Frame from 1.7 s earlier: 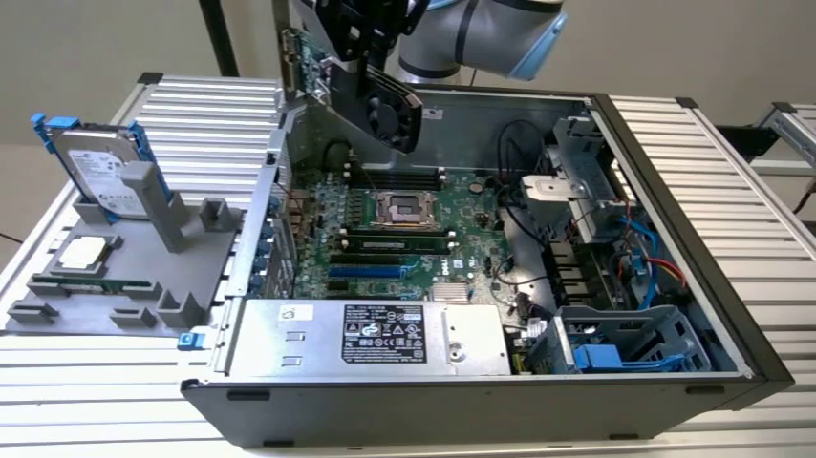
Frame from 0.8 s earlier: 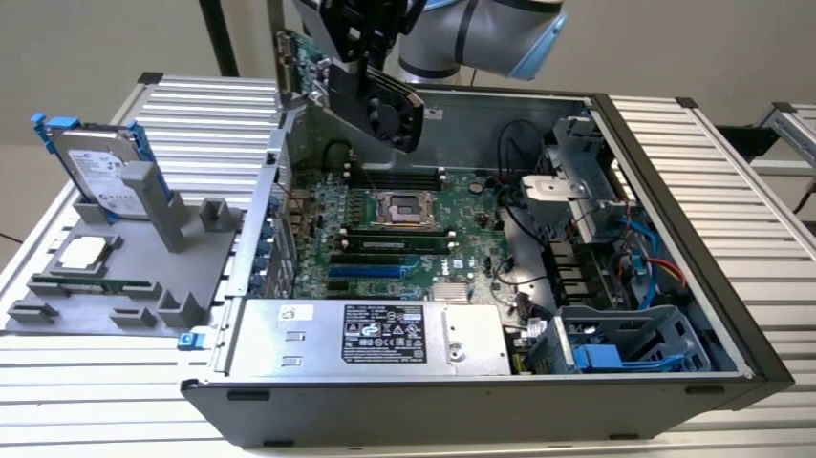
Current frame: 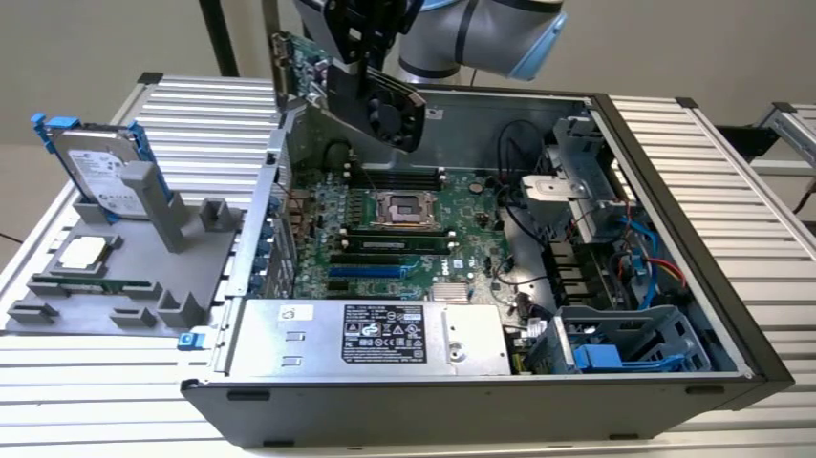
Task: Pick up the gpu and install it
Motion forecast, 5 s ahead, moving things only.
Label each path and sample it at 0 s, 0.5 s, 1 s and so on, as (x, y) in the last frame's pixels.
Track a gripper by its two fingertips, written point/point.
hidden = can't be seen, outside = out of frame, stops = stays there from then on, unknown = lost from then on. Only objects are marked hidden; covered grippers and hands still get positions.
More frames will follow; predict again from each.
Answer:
graphics card: (349, 88) (350, 89) (354, 90) (358, 90) (363, 91) (370, 92) (375, 92) (378, 93) stops
gripper: (360, 91)/(360, 91) (361, 91)/(361, 91) (365, 92)/(365, 92) (371, 92)/(371, 92) (377, 93)/(377, 93) (383, 94)/(383, 94) (389, 94)/(389, 94) (395, 95)/(395, 95) stops

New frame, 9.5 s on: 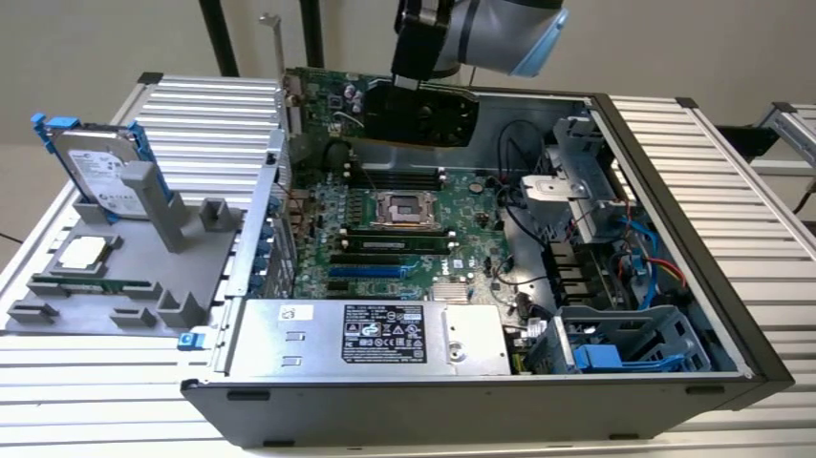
graphics card: (380, 106) (381, 110) (382, 113) (383, 115) (383, 116) (383, 117) (384, 118) stops
gripper: (401, 106)/(401, 106) (401, 110)/(401, 110) (402, 112)/(402, 112) (403, 114)/(403, 114) (404, 115)/(404, 115) (404, 116)/(404, 116) (404, 117)/(404, 117) stops

